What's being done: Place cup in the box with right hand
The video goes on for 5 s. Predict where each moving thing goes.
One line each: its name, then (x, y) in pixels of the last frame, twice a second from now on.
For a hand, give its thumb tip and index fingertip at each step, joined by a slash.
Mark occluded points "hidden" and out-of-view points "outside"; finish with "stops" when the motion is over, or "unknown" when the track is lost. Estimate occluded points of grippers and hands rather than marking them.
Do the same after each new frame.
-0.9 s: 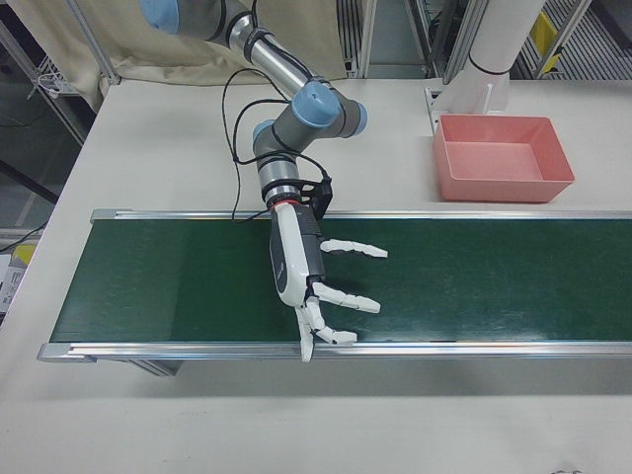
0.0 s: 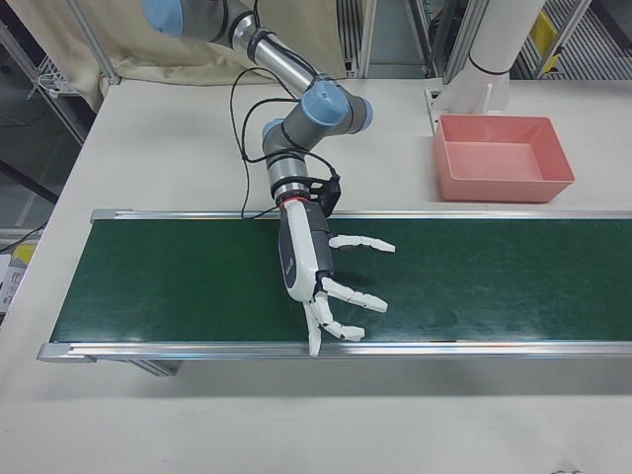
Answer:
blue plastic cup: hidden hidden hidden hidden (584, 274) (514, 273) (461, 267) (448, 252) (435, 236) (435, 214) (467, 175)
white five-fingered robot hand: (394, 249)/(385, 307) (399, 247)/(392, 310) (404, 245)/(399, 314) (409, 250)/(403, 317) (412, 254)/(406, 315) (415, 248)/(411, 310) (418, 237)/(416, 302) (423, 223)/(422, 284) (427, 209)/(428, 266) (439, 189)/(443, 241) (470, 154)/(478, 200)

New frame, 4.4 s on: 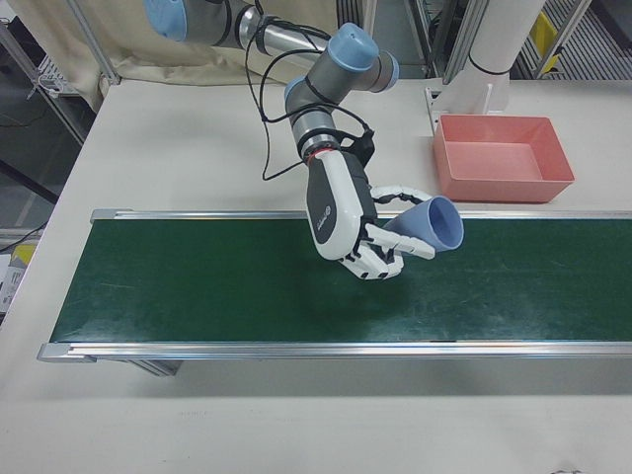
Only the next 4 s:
blue plastic cup: (426, 225) (458, 186) (490, 148) (522, 109) (527, 130) (530, 155) (532, 177) stops
white five-fingered robot hand: (431, 199)/(433, 254) (461, 165)/(468, 212) (491, 130)/(503, 170) (522, 95)/(538, 128) (525, 87)/(543, 121) (527, 81)/(546, 116) (519, 78)/(539, 116) (443, 103)/(451, 156) (367, 128)/(362, 197)

